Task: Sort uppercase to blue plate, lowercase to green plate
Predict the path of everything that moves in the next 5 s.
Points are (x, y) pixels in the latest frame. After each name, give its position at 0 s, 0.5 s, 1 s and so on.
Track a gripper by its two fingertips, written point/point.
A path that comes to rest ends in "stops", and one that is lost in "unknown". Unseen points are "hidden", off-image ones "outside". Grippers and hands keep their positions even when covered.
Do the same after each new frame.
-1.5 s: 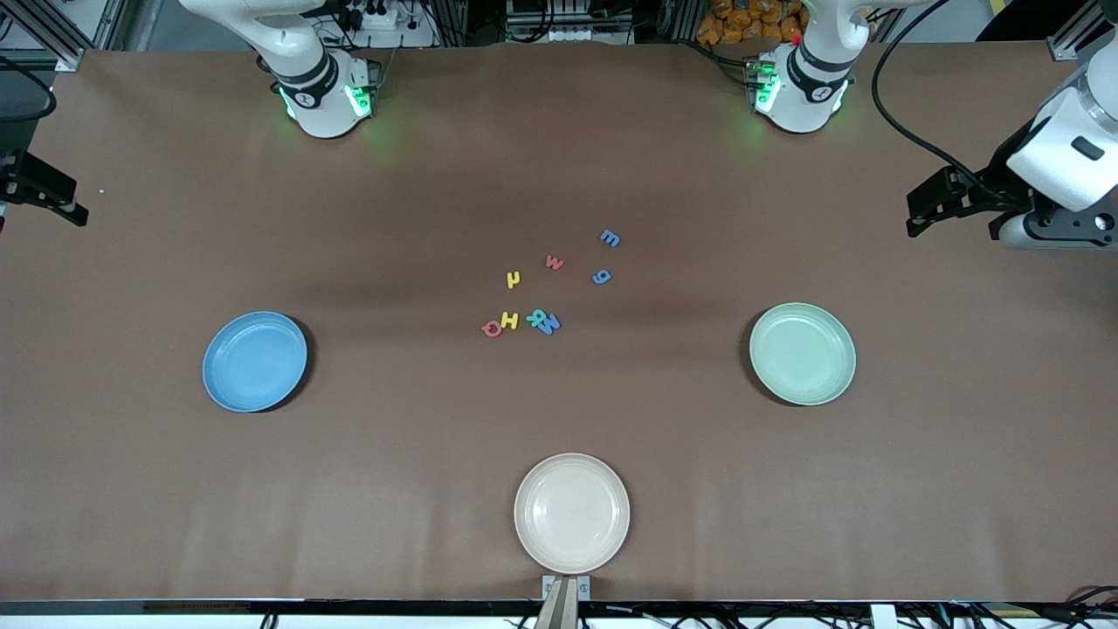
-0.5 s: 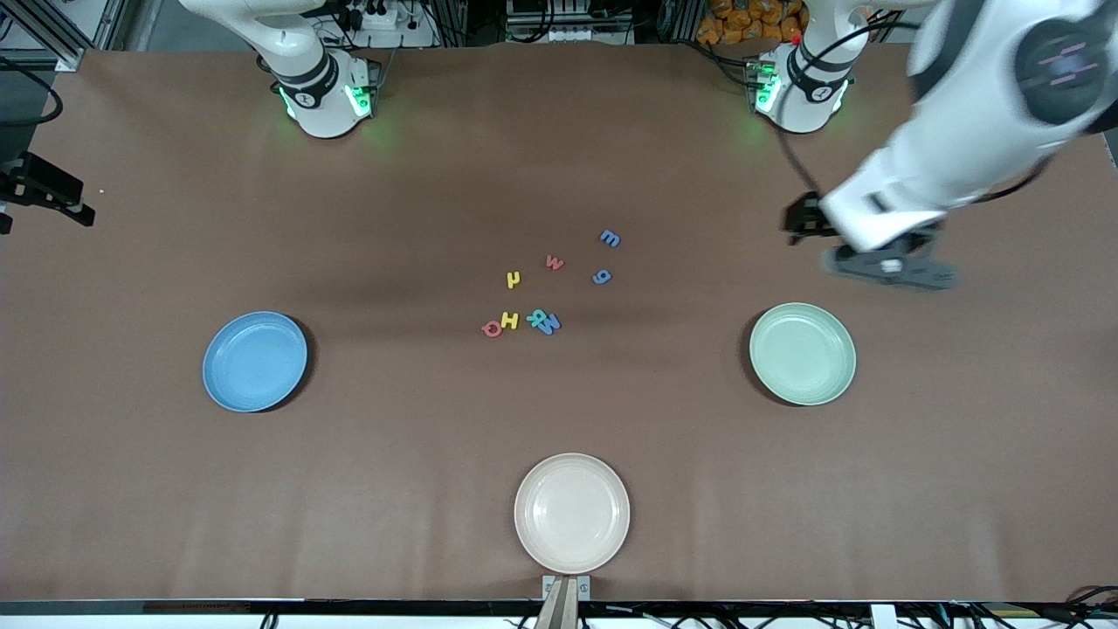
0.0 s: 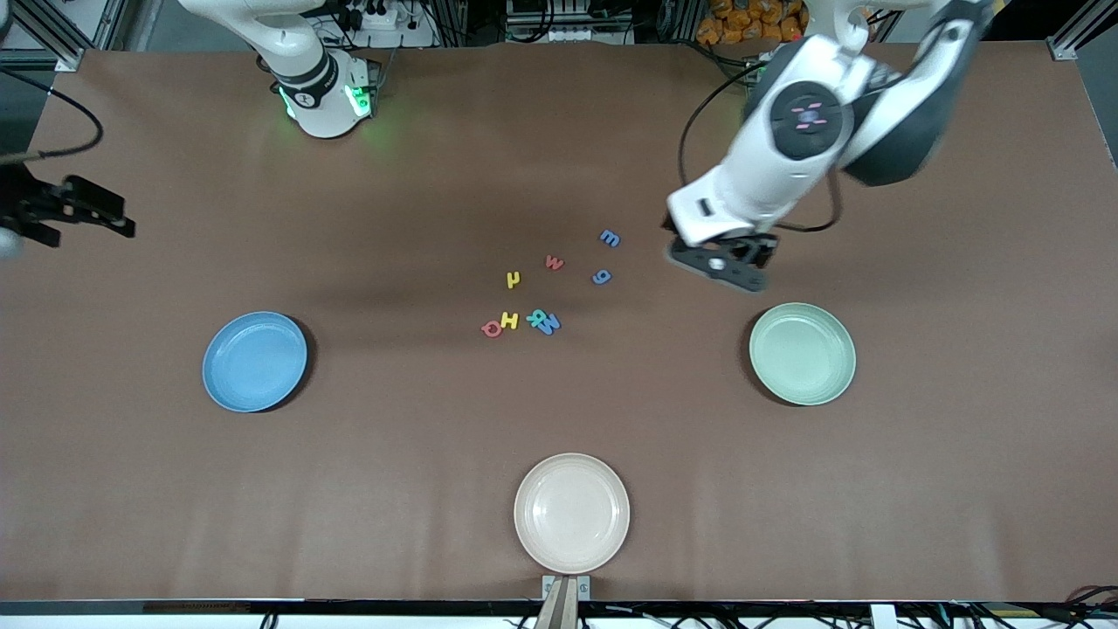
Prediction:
robot's left gripper: (677, 242)/(731, 263) (608, 240)/(650, 267) (593, 260)/(627, 288) (588, 265)/(616, 290) (589, 271)/(611, 292) (589, 269)/(609, 289) (591, 269)/(610, 289) (600, 279)/(608, 288) (653, 313)/(664, 321) (768, 358)/(783, 363) (813, 363)/(827, 366)
robot's right gripper: (65, 242)/(134, 233) (140, 275)/(203, 261) (204, 306)/(263, 289) (238, 314)/(293, 296) (241, 316)/(295, 298) (241, 316)/(296, 298) (242, 315)/(296, 298) (242, 315)/(296, 297) (254, 313)/(307, 294) (375, 327)/(424, 301) (462, 334)/(504, 304)

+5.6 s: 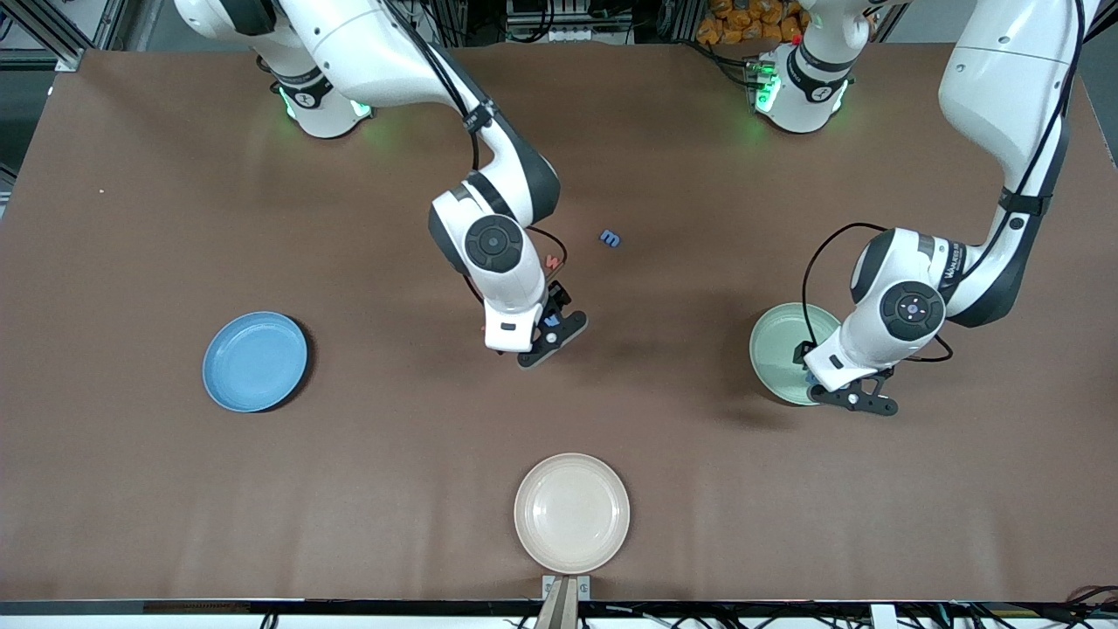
blue uppercase M: (548, 323) hidden hidden hidden hidden hidden hidden hidden hidden (274, 379) (274, 381)
robot's left gripper: (809, 368)/(853, 376) (818, 371)/(873, 381) (827, 367)/(886, 374) (828, 367)/(886, 375) (828, 367)/(886, 375) (828, 367)/(886, 375) (776, 357)/(833, 370) (657, 310)/(706, 331) (574, 274)/(613, 300) (541, 247)/(575, 273) (537, 244)/(573, 265)
robot's right gripper: (516, 345)/(555, 315) (528, 339)/(564, 310) (535, 334)/(570, 307) (535, 335)/(569, 309) (546, 329)/(563, 316) (526, 337)/(542, 326) (434, 362)/(455, 354) (306, 381)/(328, 373) (233, 376)/(255, 367) (226, 380)/(270, 360) (232, 381)/(275, 360)

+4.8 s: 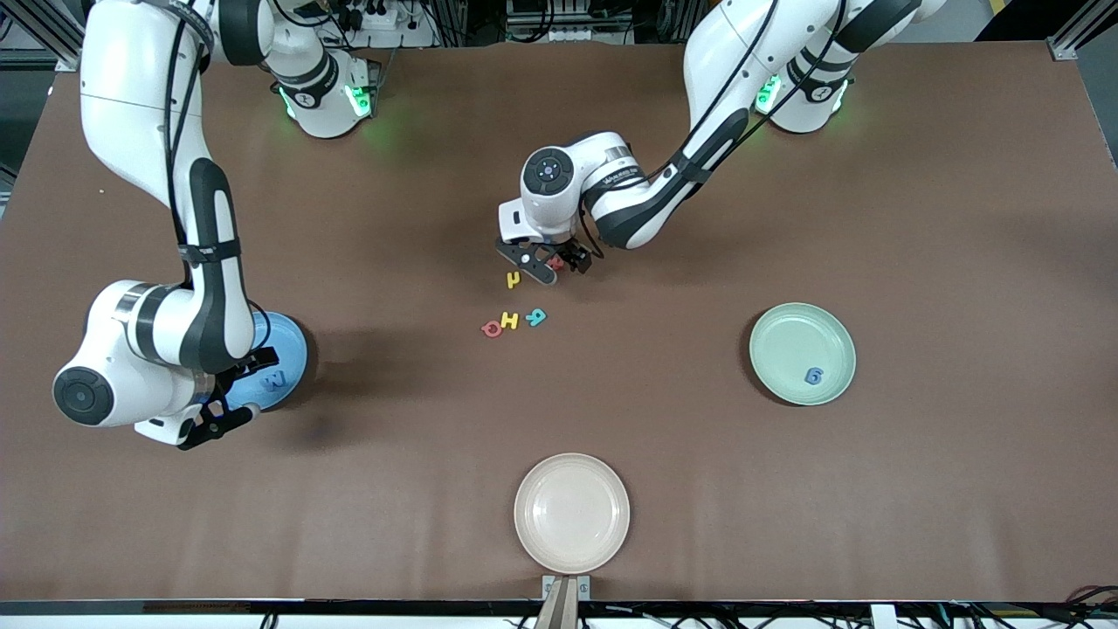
robot's left gripper: (537, 242)/(572, 266) (536, 247)/(570, 266) (533, 252)/(565, 267) (534, 255)/(563, 268) (538, 257)/(562, 268) (542, 260)/(559, 268) (543, 260)/(559, 268) (564, 278)/(581, 284) (629, 320)/(650, 324) (765, 370)/(786, 375) (774, 360)/(794, 364)
robot's right gripper: (230, 381)/(273, 360) (242, 381)/(285, 360) (288, 376)/(332, 358) (330, 382)/(371, 356) (359, 397)/(393, 360) (379, 395)/(412, 357) (378, 395)/(411, 357) (394, 397)/(424, 357) (438, 389)/(463, 346) (481, 370)/(498, 326) (474, 367)/(487, 325)

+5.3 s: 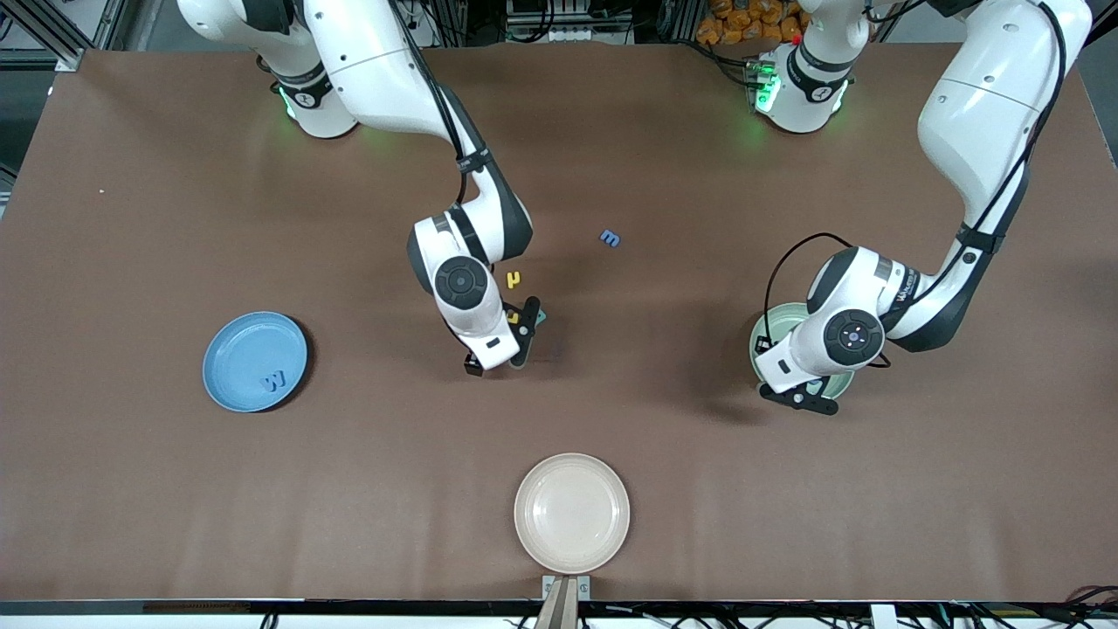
robot's left gripper: (771, 356)/(795, 361) (752, 346)/(800, 359) (677, 297)/(717, 319) (621, 259)/(652, 279) (602, 241)/(631, 258) (594, 235)/(623, 250) (591, 234)/(619, 249) (592, 233)/(619, 248) stops

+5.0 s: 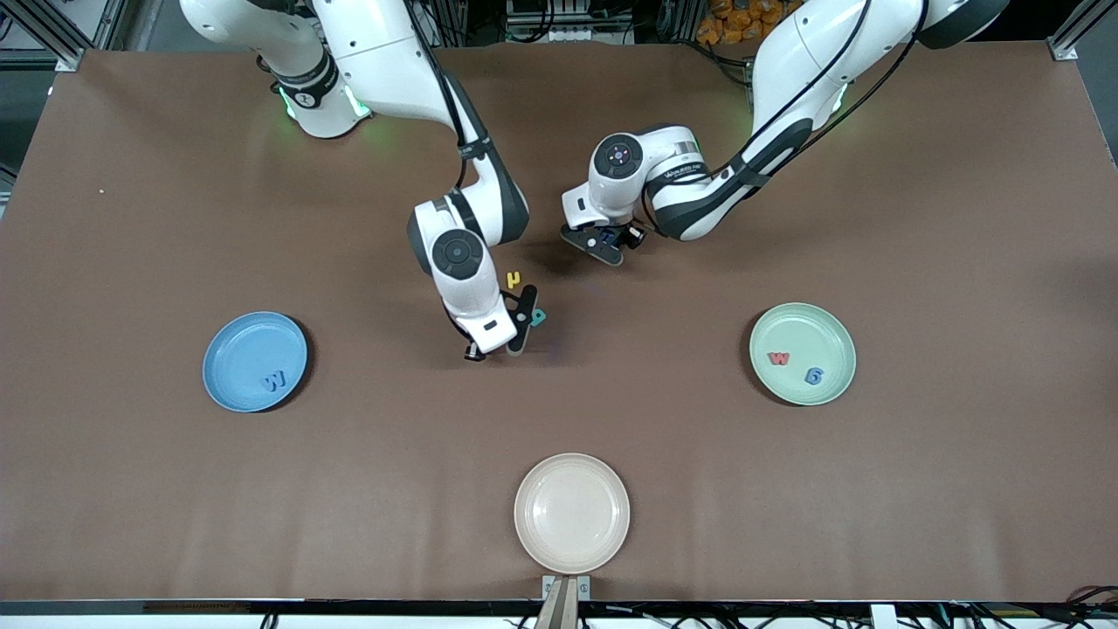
blue lowercase m: (610, 238) (610, 238) hidden hidden hidden hidden hidden hidden (828, 348) hidden hidden
robot's left gripper: (601, 234)/(618, 243) (601, 234)/(617, 242) (610, 246)/(626, 253) (640, 276)/(659, 283) (731, 321)/(751, 327) (809, 338)/(830, 345) (814, 335)/(856, 346) (814, 339)/(867, 350) (824, 337)/(880, 350) (816, 321)/(874, 338) (801, 310)/(859, 329)
robot's right gripper: (484, 350)/(489, 334) (403, 366)/(412, 349) (289, 357)/(303, 343) (224, 349)/(239, 337) (219, 365)/(255, 337) (294, 380)/(332, 347) (381, 368)/(421, 340) (436, 331)/(482, 321) (467, 320)/(513, 320) (474, 314)/(518, 317) (480, 310)/(523, 314)

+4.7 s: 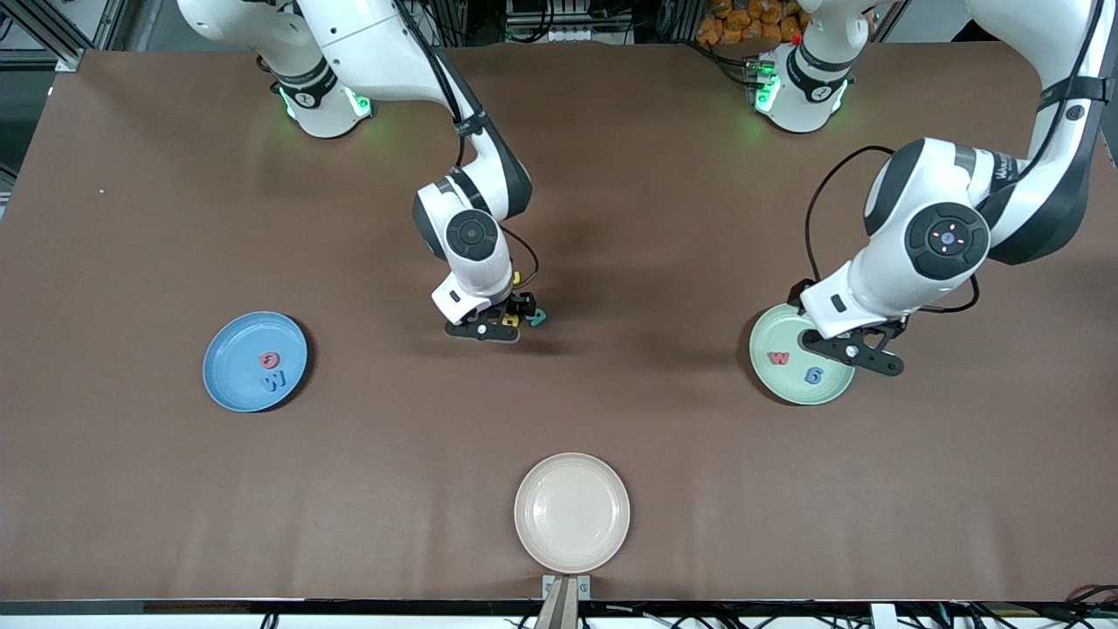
yellow uppercase H: (510, 318) (510, 318) (510, 318) (510, 318) (510, 318) hidden hidden hidden hidden (264, 348) (264, 344)
robot's left gripper: (804, 313)/(861, 331) (802, 310)/(859, 329) (802, 310)/(859, 329) (801, 310)/(859, 328) (793, 309)/(851, 328) (762, 298)/(816, 319) (676, 267)/(729, 284) (587, 252)/(639, 258) (532, 252)/(580, 251) (509, 267)/(555, 264) (498, 283)/(543, 280)
robot's right gripper: (475, 313)/(519, 316) (478, 312)/(522, 316) (477, 314)/(521, 318) (480, 316)/(519, 320) (496, 319)/(511, 321) (468, 335)/(484, 337) (376, 348)/(393, 347) (270, 358)/(286, 354) (236, 353)/(253, 347) (220, 353)/(262, 338) (226, 357)/(270, 341)

